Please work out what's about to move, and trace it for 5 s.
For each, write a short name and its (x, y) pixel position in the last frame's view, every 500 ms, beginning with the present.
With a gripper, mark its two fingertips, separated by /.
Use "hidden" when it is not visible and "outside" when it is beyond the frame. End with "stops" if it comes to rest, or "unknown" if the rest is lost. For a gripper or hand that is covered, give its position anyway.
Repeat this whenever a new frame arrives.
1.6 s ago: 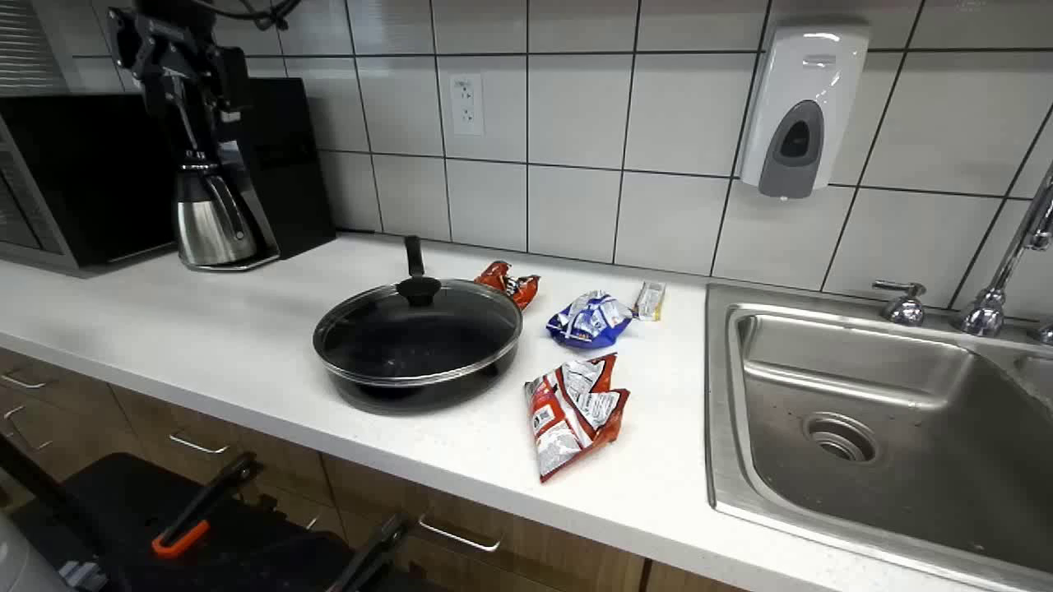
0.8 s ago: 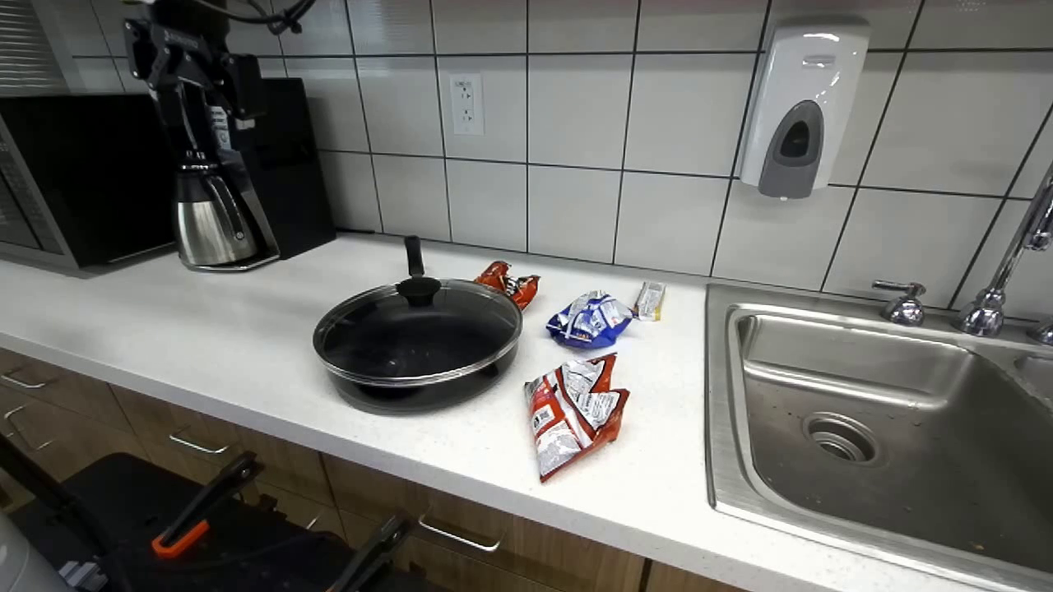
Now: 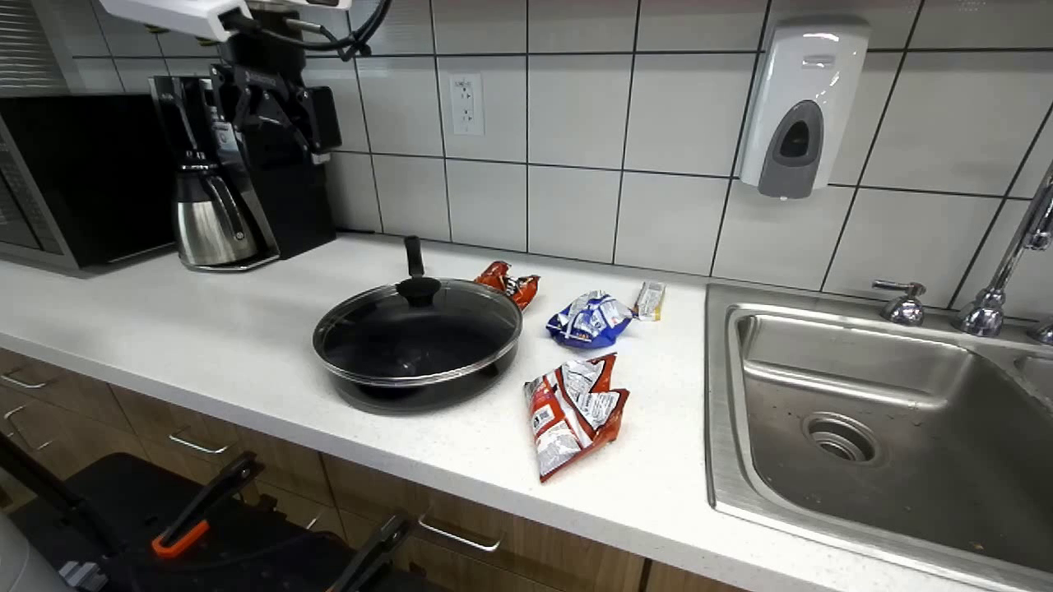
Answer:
glass pan lid with black knob: (418, 329) (418, 329) (418, 329) (418, 329) (418, 329) (418, 329) (418, 329) (418, 329) (416, 327) (411, 304) (385, 287)
gripper: (319, 181)/(261, 165) (361, 205)/(305, 190) (393, 231)/(341, 216) (415, 264)/(367, 249) (428, 292)/(381, 278) (440, 298)/(395, 283) (445, 299)/(400, 285) (443, 302)/(410, 292) (442, 300)/(413, 291) (437, 275)/(407, 268) (408, 257)/(379, 252)

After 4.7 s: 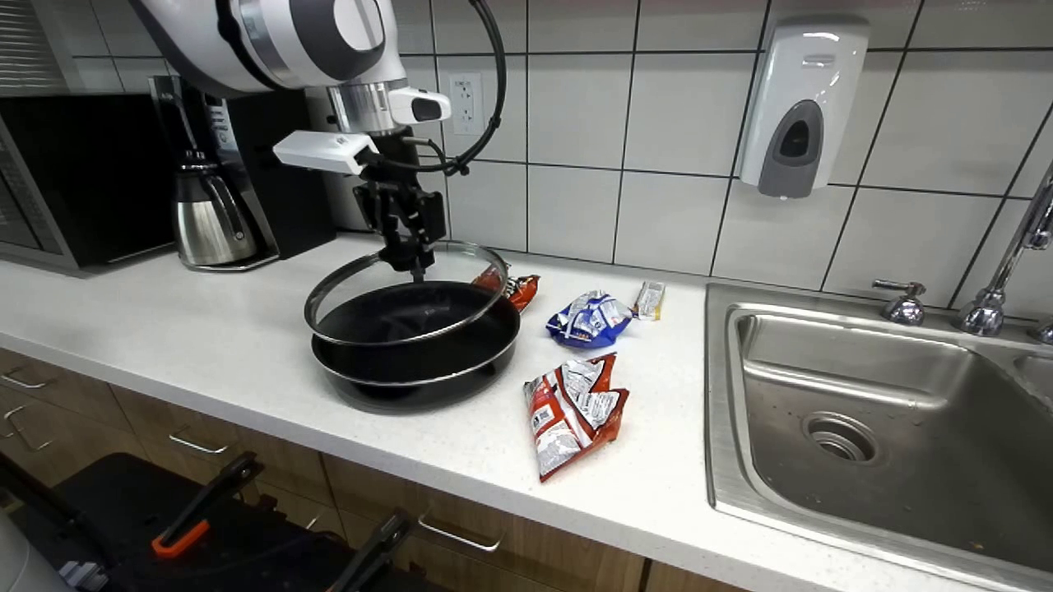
glass pan lid with black knob: (406, 293) (367, 282) (328, 271) (289, 261) (262, 269) (249, 283) (244, 296) (251, 303) (250, 313) (252, 320) (255, 322)
gripper: (427, 265)/(398, 259) (389, 249)/(360, 245) (348, 235)/(318, 233) (315, 233)/(283, 233) (288, 240)/(256, 240) (276, 255)/(244, 254) (273, 272)/(242, 269) (278, 279)/(251, 275) (276, 288)/(251, 283) (275, 299)/(251, 293) (279, 299)/(256, 293)

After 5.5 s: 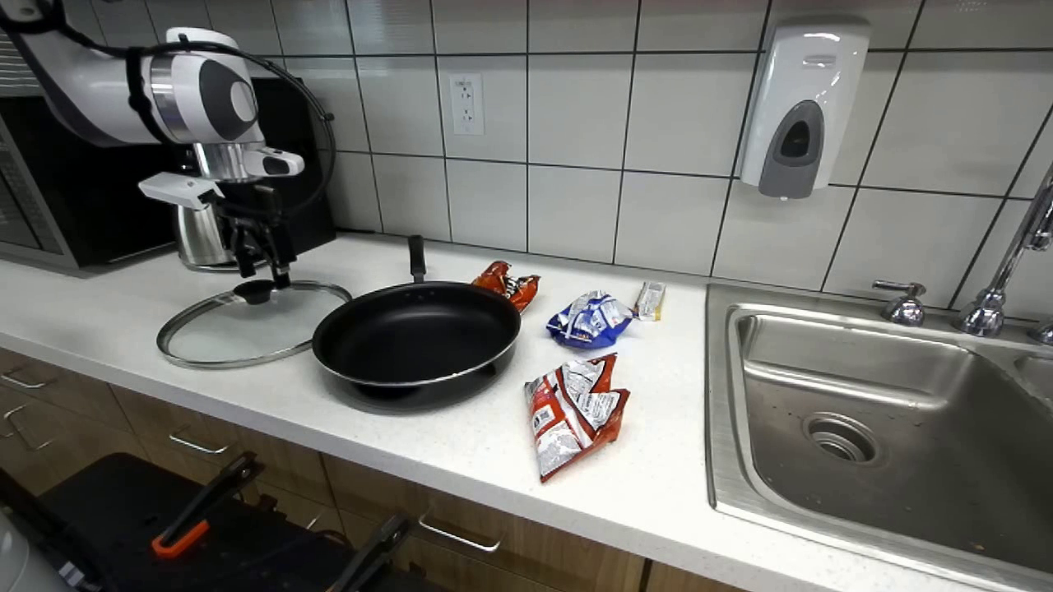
gripper: (284, 285)/(249, 276) (288, 250)/(252, 240) (313, 230)/(277, 220) (347, 228)/(310, 217) (386, 233)/(350, 222) (428, 239)/(395, 225) (455, 242)/(423, 226) (455, 242)/(423, 226) (456, 246)/(426, 230) (481, 257)/(456, 242) (497, 268)/(476, 252)

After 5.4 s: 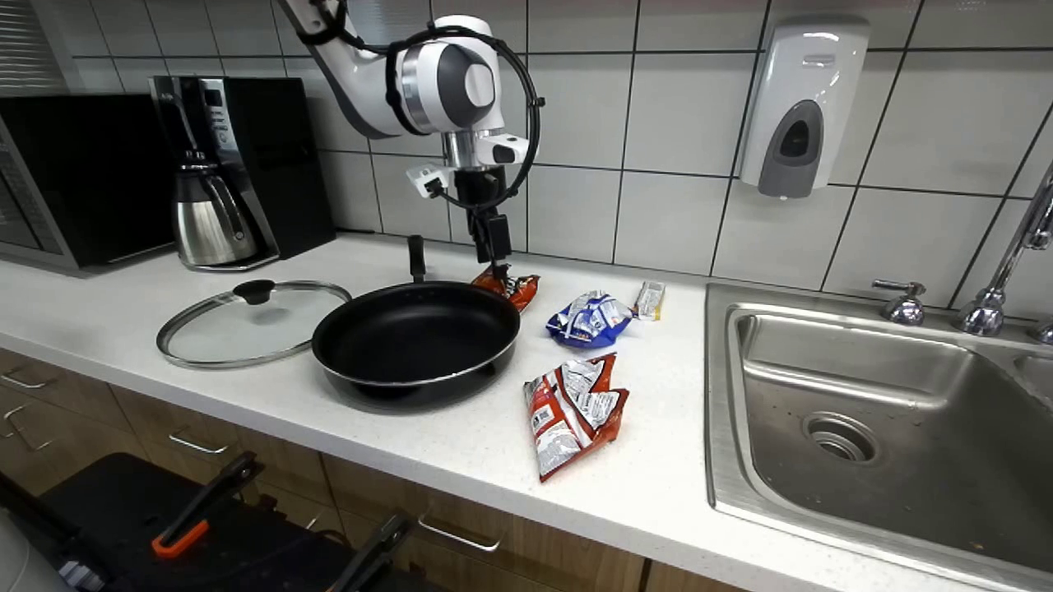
red Doritos chip bag: (505, 288) (505, 289) (505, 291) (506, 292) (507, 292) (507, 288) (505, 273) (500, 253) (492, 239) (474, 235) (448, 240)
gripper: (501, 279)/(483, 264) (507, 286)/(490, 271) (509, 289)/(492, 274) (507, 292)/(495, 281) (502, 290)/(499, 287) (501, 286)/(501, 286) (504, 268)/(504, 268) (500, 246)/(500, 246) (491, 232)/(491, 232) (472, 228)/(472, 228) (444, 231)/(444, 231)

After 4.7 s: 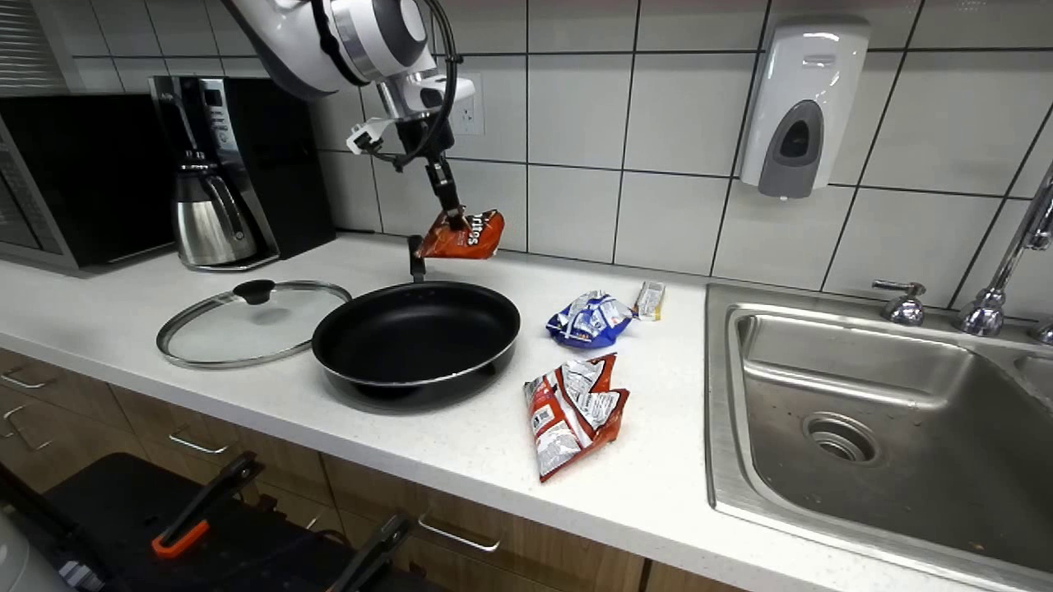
red Doritos chip bag: (462, 235) (436, 244) (419, 262) (417, 287) (426, 304) (439, 311) (448, 312) stops
gripper: (458, 229)/(458, 229) (433, 235)/(433, 235) (413, 251)/(413, 251) (411, 275)/(411, 274) (422, 293)/(422, 293) (439, 303)/(439, 303) (446, 308)/(445, 307) (445, 307)/(445, 307) (446, 311)/(440, 304) stops

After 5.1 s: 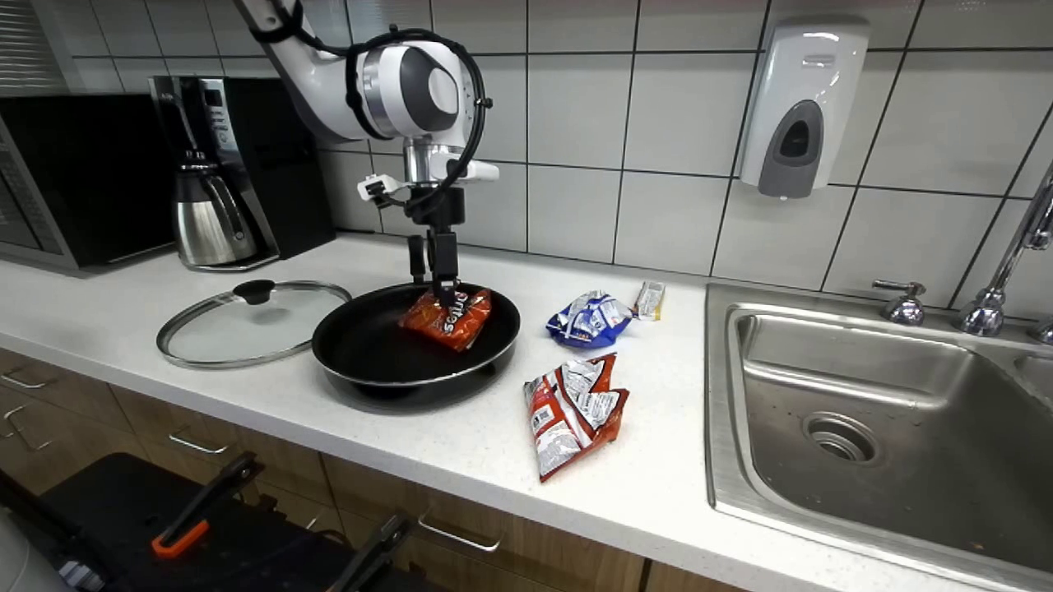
gripper: (449, 306)/(439, 296) (452, 288)/(442, 278) (468, 271)/(458, 261) (498, 267)/(488, 254) (539, 274)/(523, 258) (576, 286)/(551, 270) (596, 303)/(566, 285) (601, 314)/(570, 294) (599, 317)/(571, 299) (590, 316)/(580, 310) (586, 313)/(586, 312)

